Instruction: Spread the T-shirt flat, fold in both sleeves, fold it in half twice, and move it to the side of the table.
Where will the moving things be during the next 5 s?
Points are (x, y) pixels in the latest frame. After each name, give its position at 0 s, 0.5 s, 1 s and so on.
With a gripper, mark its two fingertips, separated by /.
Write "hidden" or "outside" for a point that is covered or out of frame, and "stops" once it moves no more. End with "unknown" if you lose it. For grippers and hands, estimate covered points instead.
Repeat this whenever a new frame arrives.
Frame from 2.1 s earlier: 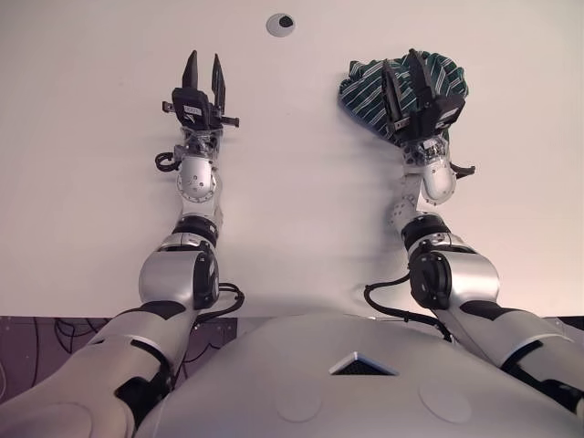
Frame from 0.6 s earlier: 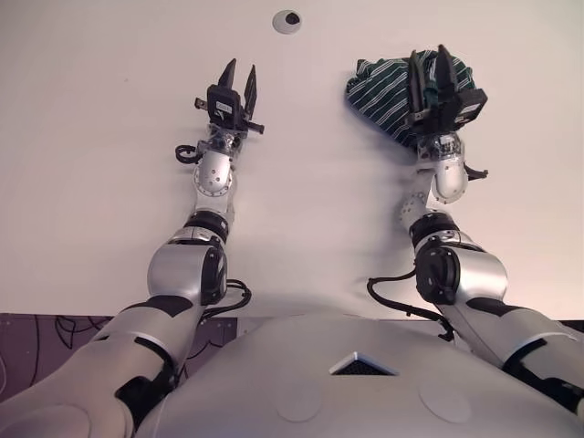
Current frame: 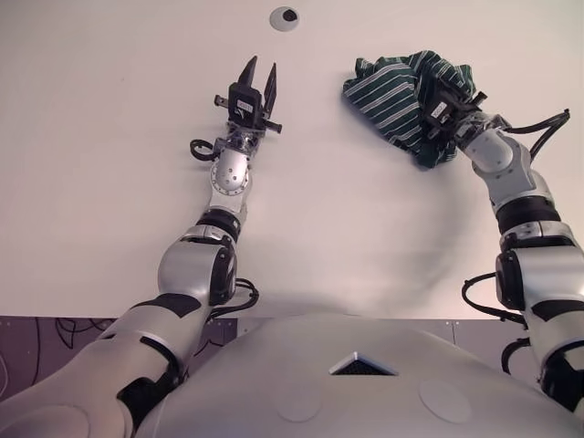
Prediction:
green striped T-shirt: (412, 102) (366, 127) (320, 153) (292, 155) (291, 136) (297, 171) (311, 224) stops
left gripper: (256, 56)/(275, 62) (273, 105)/(284, 115) (289, 154)/(294, 169) (307, 164)/(306, 179) (283, 100)/(285, 116) (250, 127)/(256, 151) (273, 225)/(272, 249) (262, 180)/(261, 204) (286, 180)/(287, 203) (285, 184)/(289, 203) (283, 180)/(284, 186)
right gripper: (417, 90)/(432, 73) (397, 130)/(407, 110) (376, 170)/(383, 147) (342, 216)/(344, 191) (330, 180)/(339, 151) (352, 118)/(368, 91) (339, 186)/(345, 161) (346, 186)/(355, 161) (348, 183)/(357, 157) (348, 182)/(357, 156) (349, 178)/(359, 152)

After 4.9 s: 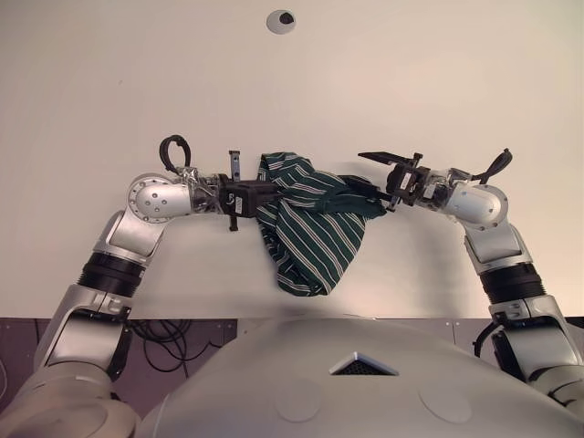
green striped T-shirt: (313, 222) (312, 216) (308, 199) (288, 175) (283, 182) (273, 193) (270, 202) (271, 207) (284, 159) (303, 77) (325, 22)
left gripper: (281, 186)/(282, 193) (293, 155)/(293, 161) (282, 104)/(283, 111) (266, 46)/(270, 55) (258, 68)/(261, 77) (235, 106)/(237, 114) (226, 141)/(226, 149) (240, 155)/(240, 164) outside outside outside
right gripper: (349, 181)/(358, 154) (352, 169)/(363, 145) (393, 105)/(418, 76) (371, 176)/(384, 150) (321, 209)/(324, 177) (304, 202)/(310, 168) (328, 168)/(334, 141) (316, 172)/(318, 154) outside outside outside

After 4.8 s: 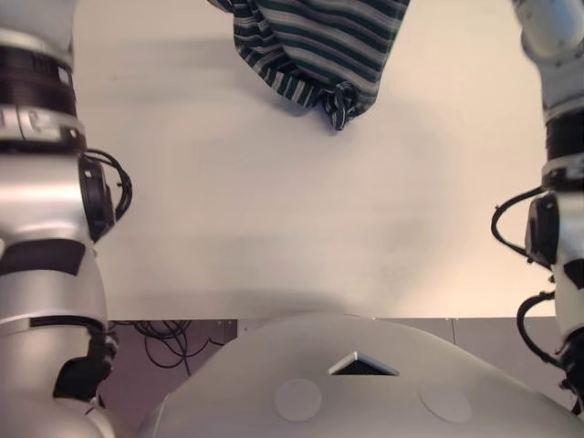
green striped T-shirt: (315, 27) (341, 13) (342, 65) (338, 159) (341, 197) (343, 198) (362, 203) stops
left gripper: outside outside (234, 130)/(234, 137) (257, 226)/(256, 232) (271, 231)/(272, 241) (269, 133)/(275, 150) (259, 94)/(262, 103) (226, 91)/(239, 106) (224, 231)/(229, 245) (236, 242)/(239, 252) (240, 249)/(241, 255)
right gripper: outside outside (403, 148)/(404, 142) (390, 239)/(390, 230) (392, 275)/(393, 258) (410, 234)/(415, 205) (478, 231)/(487, 198) (485, 218)/(502, 188) (461, 193)/(479, 159) (458, 197)/(475, 163) (453, 200)/(470, 167)

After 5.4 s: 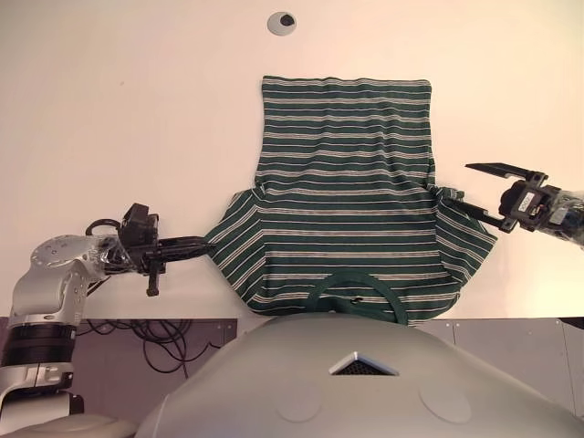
green striped T-shirt: (348, 203) (360, 200) (360, 199) (360, 199) (360, 199) (356, 197) (353, 195) (351, 191) (348, 174) (346, 160) (346, 160)
left gripper: (214, 242)/(216, 247) (300, 217)/(302, 224) (324, 216)/(326, 223) (328, 205)/(332, 219) (332, 195)/(337, 215) (329, 191)/(335, 213) (322, 186)/(327, 209) (319, 176)/(324, 197) (301, 130)/(311, 144) (286, 89)/(300, 99) outside
right gripper: (445, 199)/(464, 165) (451, 197)/(469, 162) (470, 241)/(485, 219) (475, 240)/(484, 226) (480, 239)/(483, 232) (443, 224)/(445, 219) (391, 233)/(393, 228) (376, 218)/(381, 210) (378, 165)/(390, 152) (399, 90)/(422, 76) (447, 77)/(472, 66)

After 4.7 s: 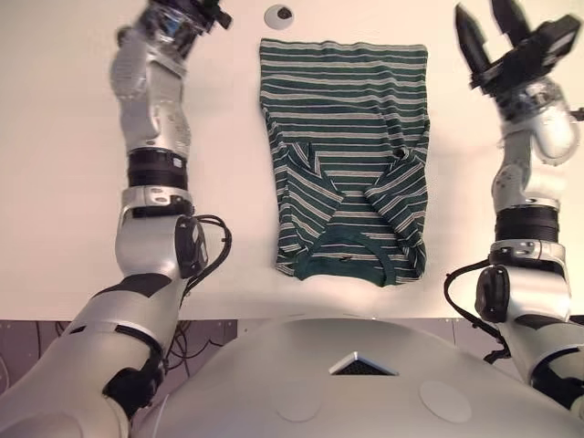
green striped T-shirt: (346, 160) (346, 161) (346, 162) (344, 162) (332, 200) (329, 176) (332, 149) (329, 144) (339, 151) (328, 202) (328, 202)
left gripper: outside outside (287, 235)/(282, 266) (295, 247)/(289, 263) (262, 292)/(258, 304) (258, 181)/(259, 189) (266, 125)/(270, 130) (243, 81)/(255, 90) (272, 129)/(274, 150) (255, 89)/(245, 110) (251, 154)/(255, 183)
right gripper: (458, 5)/(493, 0) (439, 125)/(458, 110) (420, 245)/(423, 220) (405, 268)/(404, 257) (428, 295)/(429, 284) (428, 195)/(432, 187) (408, 99)/(413, 90) (398, 93)/(415, 81) (370, 171)/(378, 144) (266, 236)/(267, 198) (387, 212)/(401, 172)

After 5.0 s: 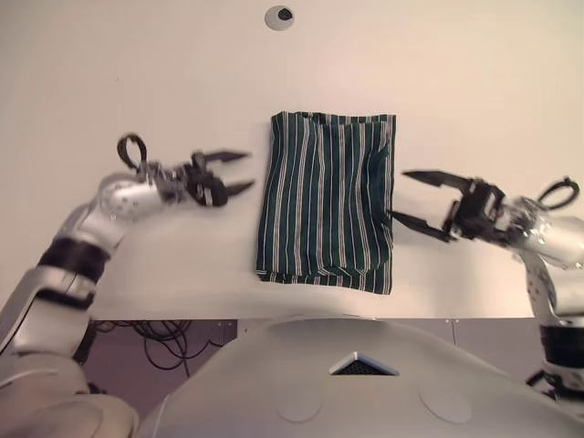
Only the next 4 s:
green striped T-shirt: (328, 202) (328, 202) (328, 202) (328, 202) (330, 192) (333, 182) (322, 170) (334, 148) (467, 116)
left gripper: (251, 154)/(255, 183) (275, 245)/(270, 275) (279, 253)/(275, 271) (283, 261)/(279, 268) (277, 214)/(276, 220) (270, 166)/(273, 172) (233, 121)/(243, 125) (186, 50)/(206, 47) (198, 34)/(222, 34)
right gripper: (387, 212)/(401, 172) (396, 282)/(405, 243) (386, 275)/(390, 251) (377, 267)/(374, 260) (387, 221)/(386, 212) (397, 174)/(398, 165) (416, 124)/(429, 119) (346, 123)/(364, 107) (476, 25)/(531, 21)

